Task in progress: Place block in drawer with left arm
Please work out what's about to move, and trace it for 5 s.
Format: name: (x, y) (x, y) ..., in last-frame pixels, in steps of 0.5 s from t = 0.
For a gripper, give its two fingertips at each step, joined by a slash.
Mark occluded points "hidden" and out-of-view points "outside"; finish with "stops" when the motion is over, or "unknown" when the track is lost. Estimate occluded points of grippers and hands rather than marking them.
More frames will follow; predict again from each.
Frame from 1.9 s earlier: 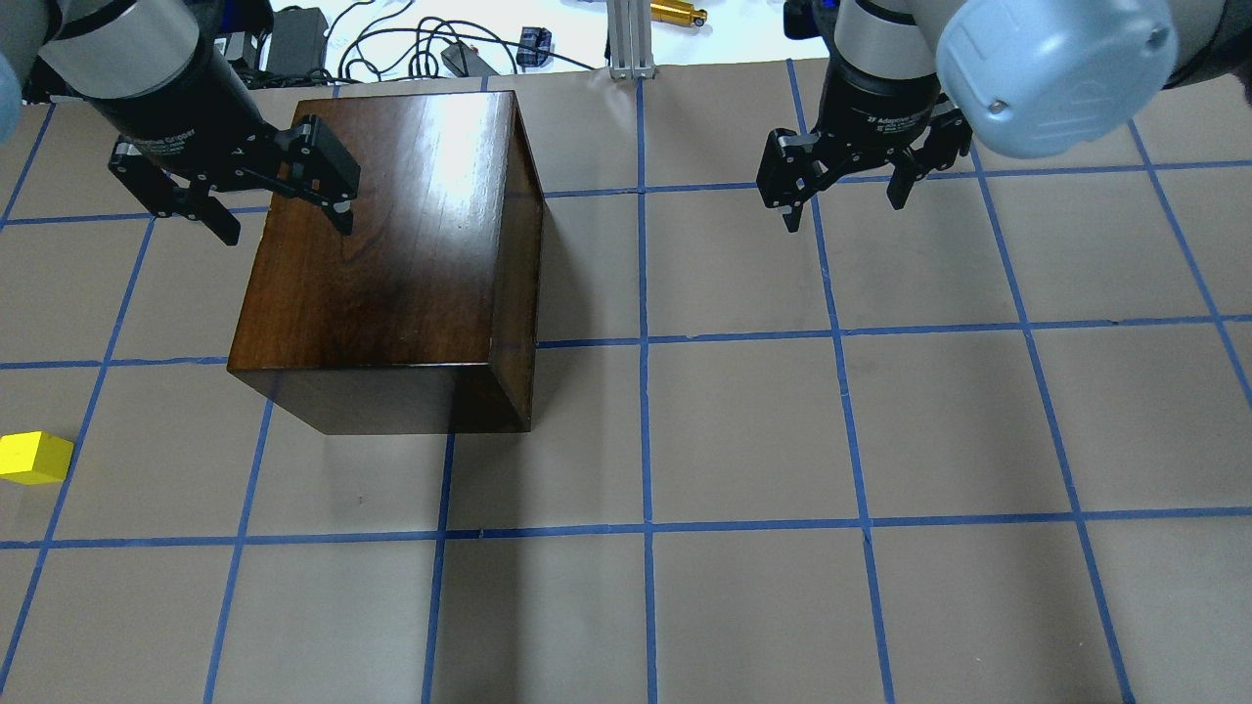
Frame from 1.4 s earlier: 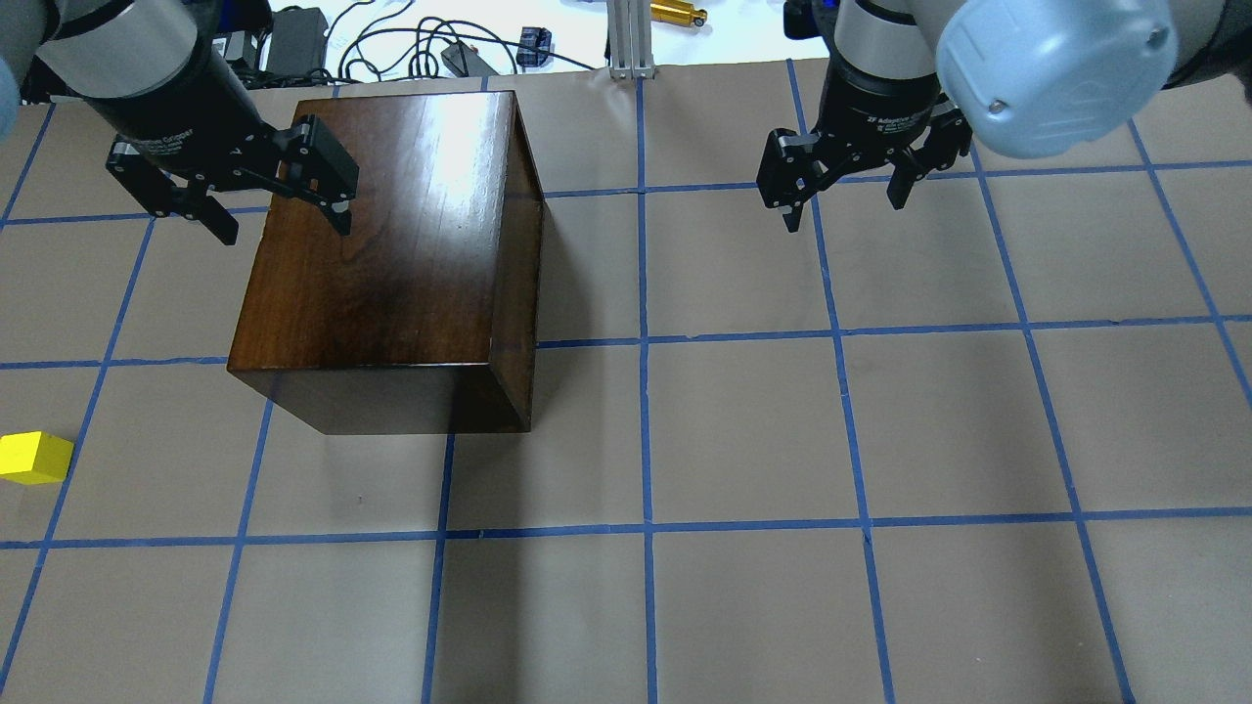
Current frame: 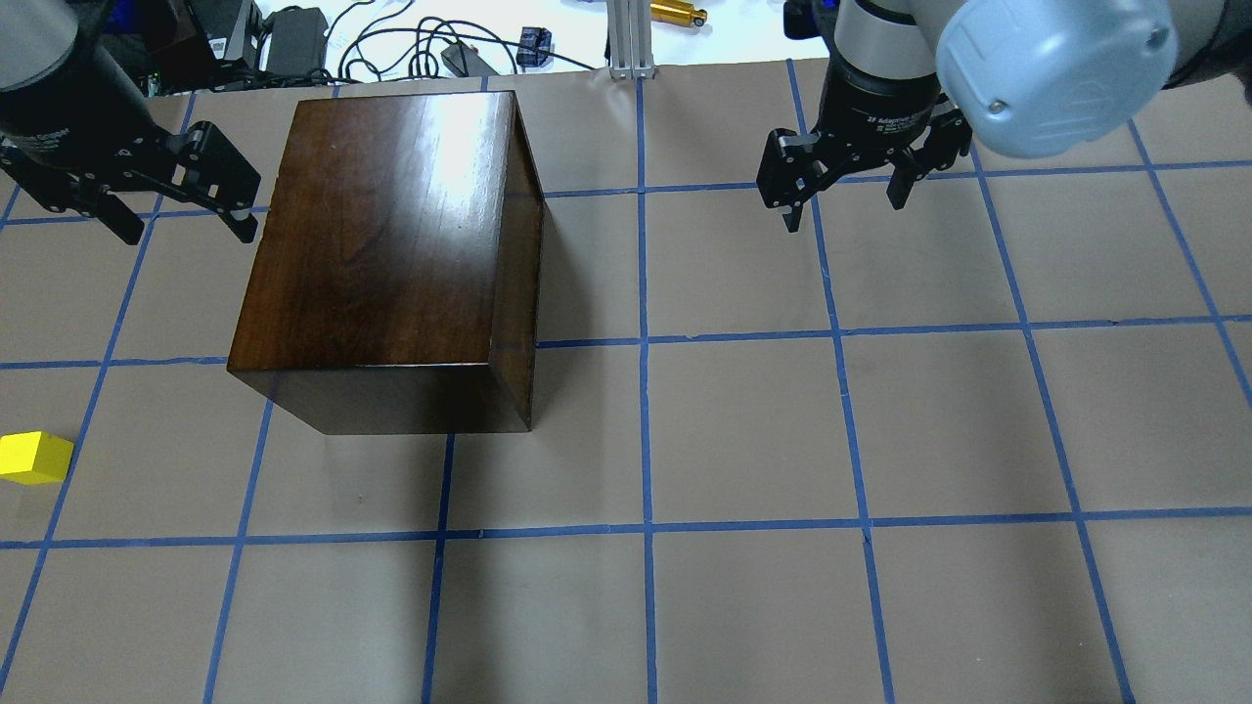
left gripper: (133, 239)/(248, 237) (51, 247)/(160, 256) (5, 273)/(48, 290) outside (0, 254)/(20, 242) (25, 239)/(87, 221) (121, 249)/(176, 216) (197, 267)/(247, 233) (219, 273)/(264, 237) stops

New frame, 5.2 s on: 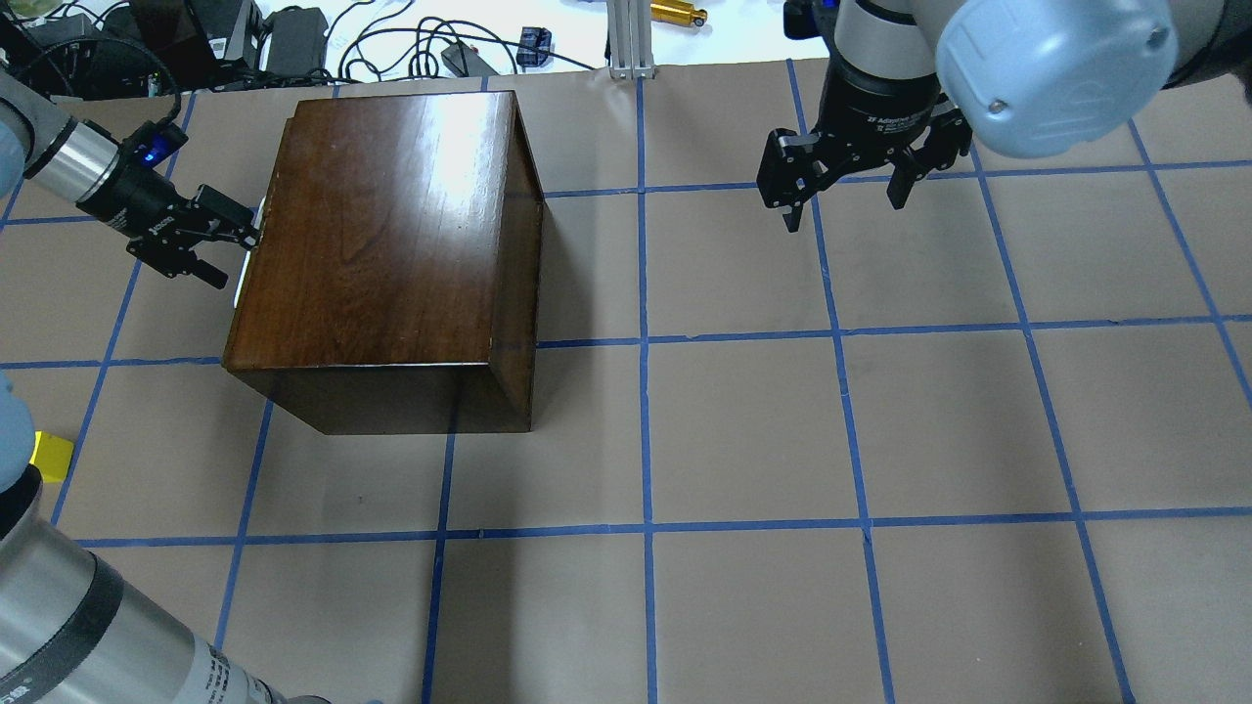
wooden drawer: (282, 254) (262, 257) (245, 259) (230, 262) (217, 264) stops
left gripper: (223, 284)/(260, 242) (197, 290)/(230, 247) (173, 296)/(202, 253) (146, 303)/(174, 264) (122, 310)/(149, 274) (107, 311)/(139, 279) (84, 295)/(131, 268) (51, 268)/(108, 245) (81, 241)/(158, 216) (179, 229)/(278, 201) (237, 220)/(348, 203)

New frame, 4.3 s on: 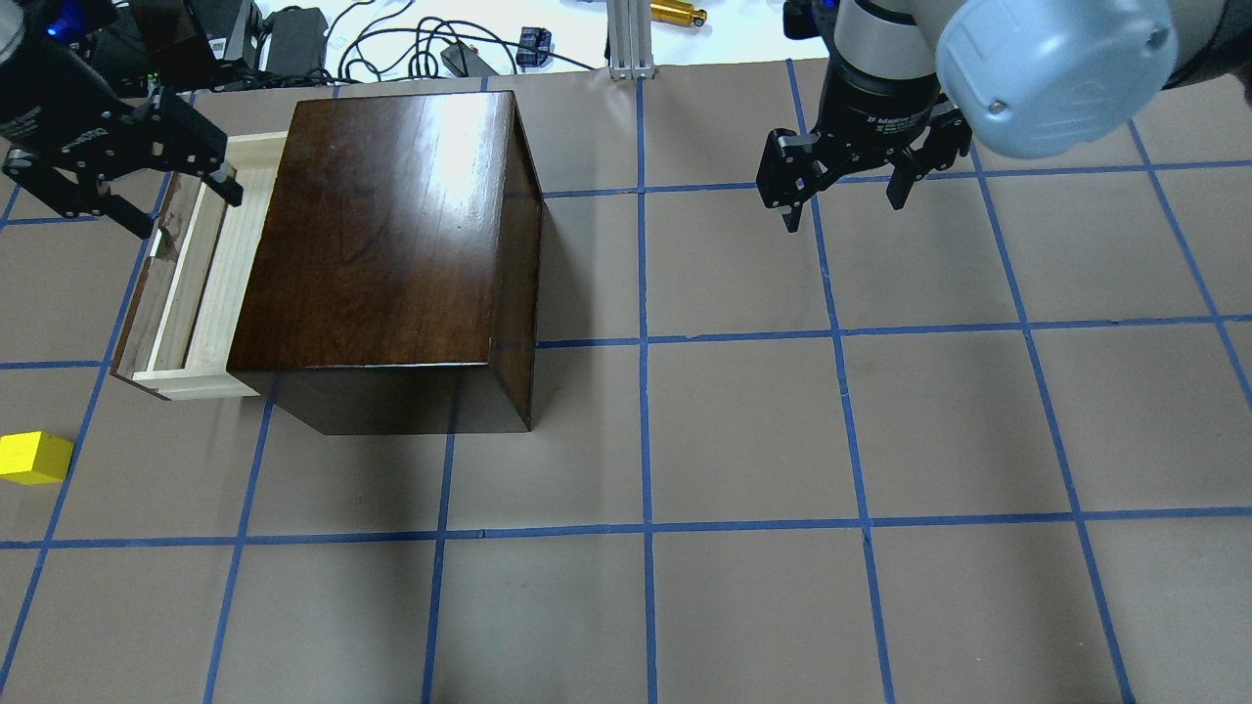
left gripper: (147, 233)/(237, 199) (224, 224)/(334, 203) (258, 215)/(371, 203) (262, 213)/(375, 200) (231, 206)/(343, 197) (150, 216)/(263, 213) (37, 263)/(115, 278) outside outside outside outside

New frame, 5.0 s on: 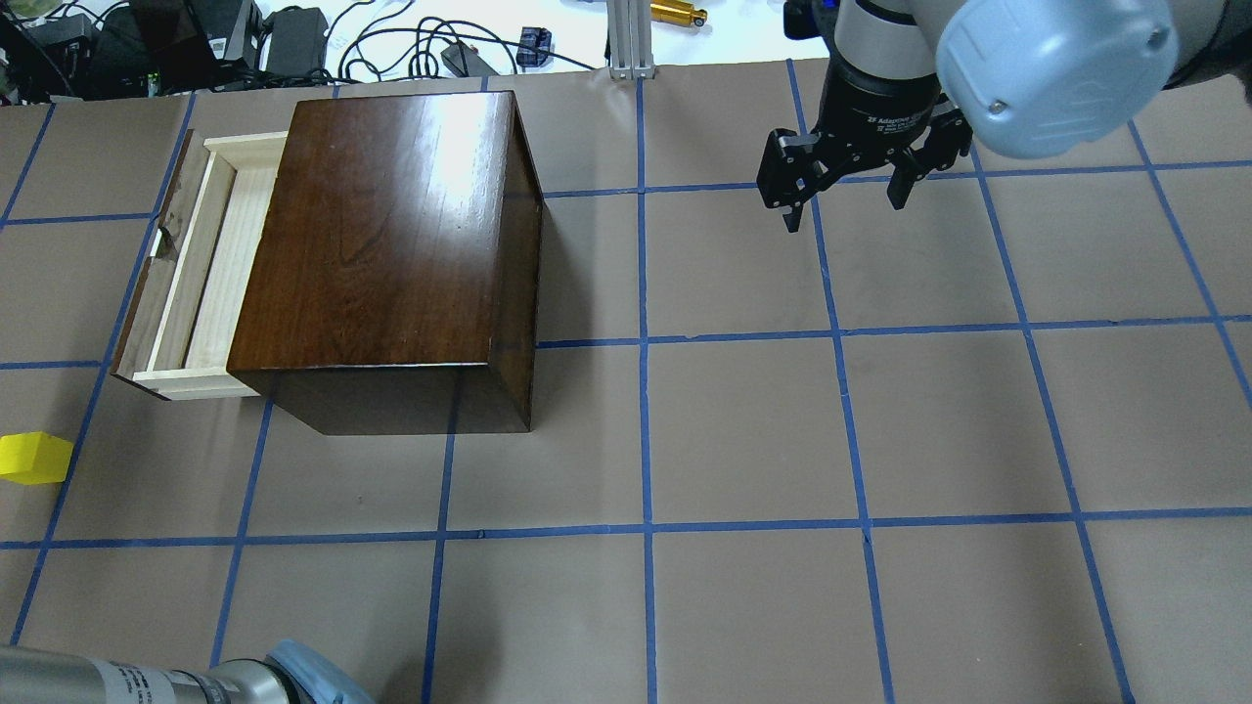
yellow block: (33, 458) (33, 458) (33, 458) (33, 458) (33, 458) (33, 459) (32, 461) (31, 461) (25, 460) hidden (18, 316)
left gripper: outside (8, 413)/(0, 489) (23, 418)/(4, 493) (36, 424)/(17, 498) (49, 429)/(29, 502) (48, 433)/(38, 494) (44, 437)/(42, 488) (42, 438)/(42, 487) (35, 434)/(35, 485) outside outside

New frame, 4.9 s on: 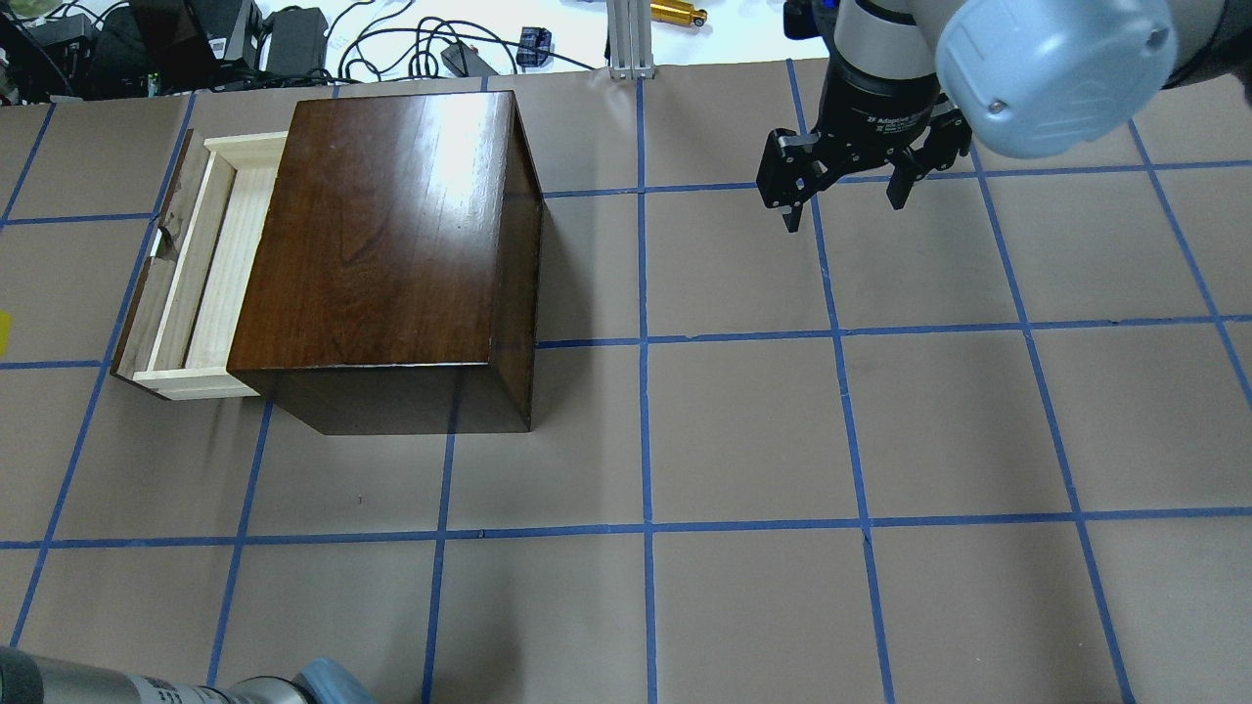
yellow block: (0, 332) (75, 264) (147, 217) (201, 225) (232, 233) (238, 241) stops
left gripper: outside outside (147, 192)/(161, 247) (200, 198)/(217, 252) (231, 202)/(248, 260) (241, 203)/(247, 267) (208, 185)/(214, 258) (168, 170)/(179, 251) (174, 204)/(197, 281) (246, 224)/(298, 279) (284, 237)/(360, 273)

